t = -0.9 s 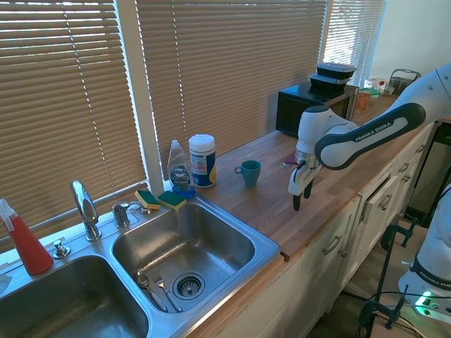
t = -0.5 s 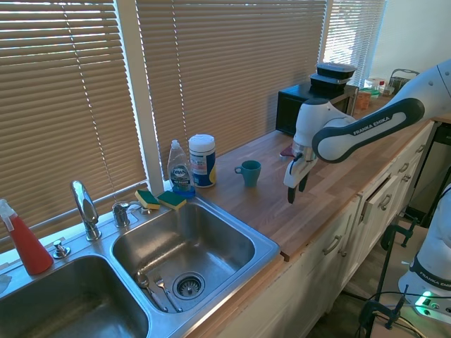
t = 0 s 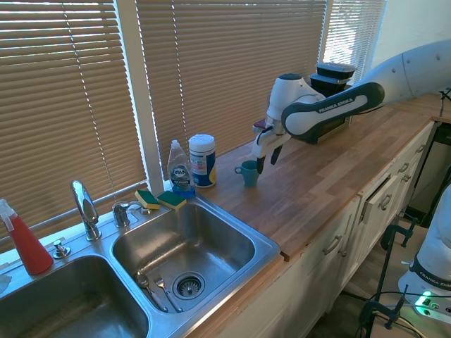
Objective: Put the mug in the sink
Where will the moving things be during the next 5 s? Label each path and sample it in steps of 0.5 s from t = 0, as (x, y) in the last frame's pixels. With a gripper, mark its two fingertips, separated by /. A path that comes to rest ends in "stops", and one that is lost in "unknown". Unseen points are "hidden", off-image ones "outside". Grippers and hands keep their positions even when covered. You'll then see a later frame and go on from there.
teal mug: (250, 173) (250, 173) (250, 173) (250, 173) (250, 173) (251, 175) (232, 186) (213, 198) (205, 224) (202, 252) (204, 258)
gripper: (273, 163)/(261, 172) (257, 163)/(243, 170) (253, 174)/(238, 181) (251, 178)/(239, 184) (249, 179)/(243, 182) (245, 179)/(245, 179) (230, 176)/(230, 176) (206, 198)/(206, 198) (195, 238)/(195, 238) (196, 258)/(196, 258) (197, 264)/(197, 264)

